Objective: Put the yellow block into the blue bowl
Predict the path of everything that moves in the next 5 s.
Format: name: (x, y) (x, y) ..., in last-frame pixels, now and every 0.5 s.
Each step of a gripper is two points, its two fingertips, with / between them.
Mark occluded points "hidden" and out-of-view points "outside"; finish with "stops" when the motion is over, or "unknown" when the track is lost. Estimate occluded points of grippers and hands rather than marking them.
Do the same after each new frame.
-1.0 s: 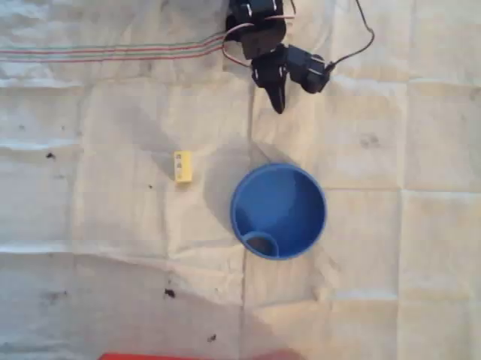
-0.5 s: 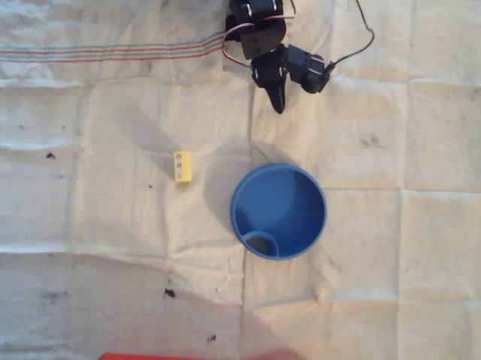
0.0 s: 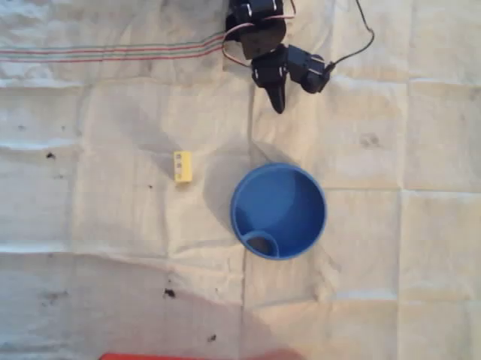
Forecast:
gripper: (280, 111)/(280, 111) (282, 112)/(282, 112) (289, 107)/(289, 107) (296, 132)/(297, 133) (250, 154)/(250, 154) (211, 122)/(218, 122) (189, 123)/(215, 126) (178, 137)/(203, 141) (160, 145)/(184, 152) (168, 149)/(192, 154) (172, 151)/(196, 156)

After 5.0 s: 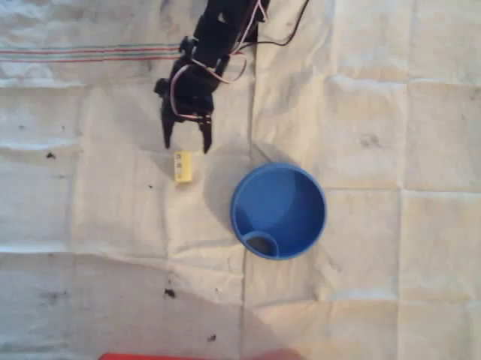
yellow medicine box: (183, 166) (183, 166) (173, 166) (205, 178) (237, 189) (270, 200) (281, 204) (292, 208) (299, 210) stops
gripper: (172, 151)/(196, 156) (169, 164)/(193, 168) (165, 172)/(171, 173) (178, 188)/(183, 189) (242, 185)/(248, 185) (264, 207)/(270, 207) (268, 208)/(290, 208) (244, 163)/(246, 163) (228, 120)/(228, 120) (233, 123)/(233, 123) (247, 124)/(247, 124)

